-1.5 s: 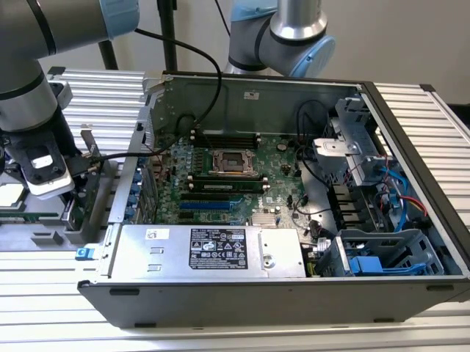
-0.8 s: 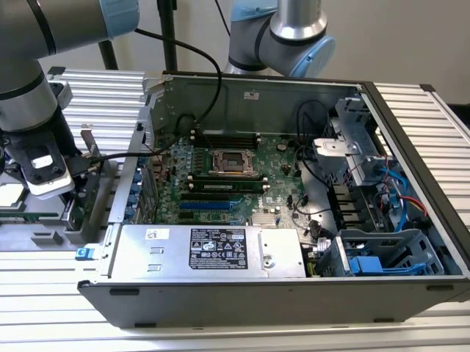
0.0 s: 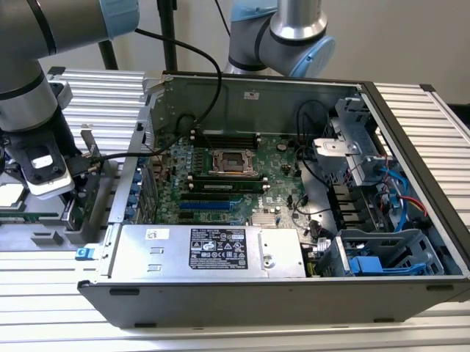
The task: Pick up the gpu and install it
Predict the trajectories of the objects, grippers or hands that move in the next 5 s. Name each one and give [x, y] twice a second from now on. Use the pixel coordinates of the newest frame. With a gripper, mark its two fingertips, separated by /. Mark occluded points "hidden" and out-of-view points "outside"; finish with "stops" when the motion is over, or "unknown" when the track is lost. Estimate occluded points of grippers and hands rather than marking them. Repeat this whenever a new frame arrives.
green graphics card: [84, 188] [84, 188] [84, 188] [84, 188] [84, 188] [83, 187] [82, 184] [80, 181] [80, 179] [78, 177] [77, 176]
gripper: [79, 218]/[79, 218] [79, 218]/[79, 218] [79, 218]/[79, 218] [79, 218]/[79, 218] [80, 218]/[80, 218] [79, 216]/[79, 216] [78, 214]/[78, 214] [76, 212]/[76, 212] [75, 210]/[75, 210] [75, 209]/[75, 209] [74, 207]/[74, 207]

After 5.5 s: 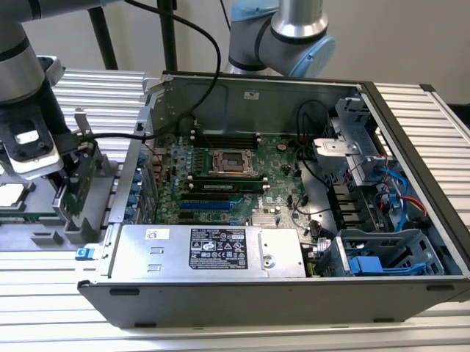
green graphics card: [76, 174] [75, 172] [75, 170] [74, 168] [73, 166] [72, 164] [71, 162] [70, 161] stops
gripper: [73, 205]/[73, 205] [72, 204]/[72, 204] [71, 202]/[71, 202] [70, 200]/[70, 200] [69, 198]/[69, 198] [68, 196]/[68, 196] [67, 195]/[67, 195] [66, 193]/[66, 193] [65, 191]/[65, 191] stops

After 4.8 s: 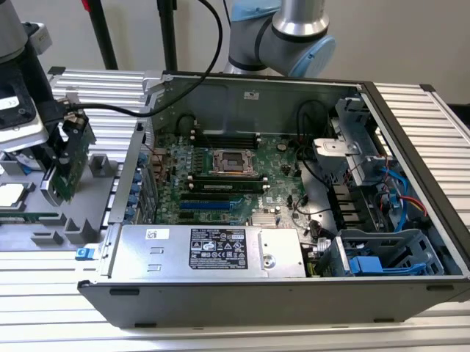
green graphics card: [68, 158] [68, 157] [67, 156] [66, 153] [65, 151] [64, 148] [63, 146] [61, 143] [60, 140] [59, 137] [57, 135]
gripper: [64, 189]/[64, 189] [64, 189]/[64, 189] [63, 188]/[63, 188] [62, 186]/[62, 186] [61, 184]/[61, 184] [60, 181]/[60, 181] [58, 179]/[58, 179] [57, 176]/[57, 176] [56, 174]/[56, 174] [54, 172]/[54, 172] [53, 169]/[53, 169]

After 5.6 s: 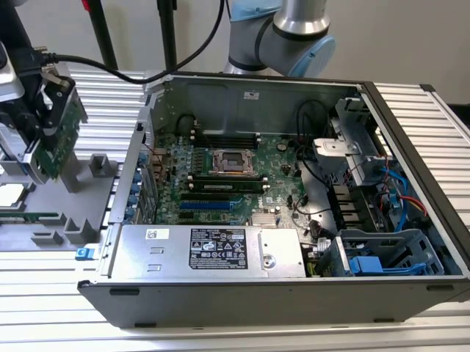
green graphics card: [56, 131] [54, 129] [53, 127] [52, 124] [51, 122] [50, 120] [49, 118] [48, 116] [47, 113] [46, 111] [44, 109]
gripper: [51, 166]/[51, 166] [50, 165]/[50, 165] [49, 163]/[49, 163] [48, 161]/[48, 161] [47, 159]/[47, 159] [46, 157]/[46, 157] [45, 154]/[45, 154] [44, 153]/[44, 153] [43, 151]/[43, 151] [42, 149]/[42, 149] [40, 147]/[40, 147]

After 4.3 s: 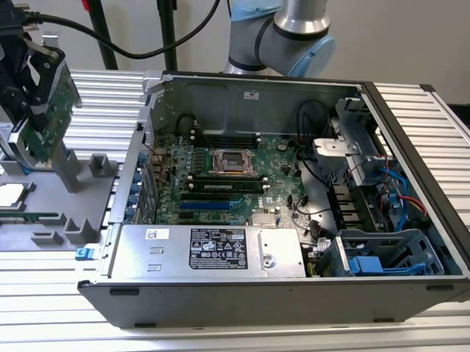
green graphics card: [46, 112] [45, 110] [44, 108] [43, 105] [42, 103] [41, 101] [40, 99] [39, 97] [38, 95] stops
gripper: [42, 149]/[42, 149] [41, 147]/[41, 147] [40, 146]/[40, 146] [39, 144]/[39, 144] [38, 142]/[38, 142] [37, 140]/[37, 140] [36, 139]/[36, 139] [35, 137]/[35, 137] [34, 135]/[34, 135] stops

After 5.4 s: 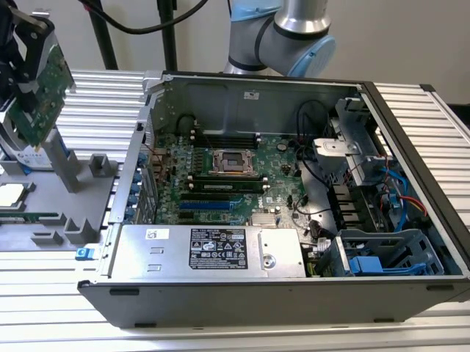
green graphics card: [37, 92] [40, 92] [43, 92] [48, 92] [51, 92] [55, 92] [58, 92] [62, 92] [66, 93] [70, 93] [74, 93]
gripper: [33, 133]/[33, 133] [35, 133]/[35, 133] [40, 133]/[40, 133] [44, 133]/[44, 133] [48, 133]/[48, 133] [52, 133]/[52, 133] [55, 132]/[55, 132] [59, 132]/[59, 132] [62, 132]/[62, 132] [67, 132]/[67, 132] [72, 132]/[72, 132]

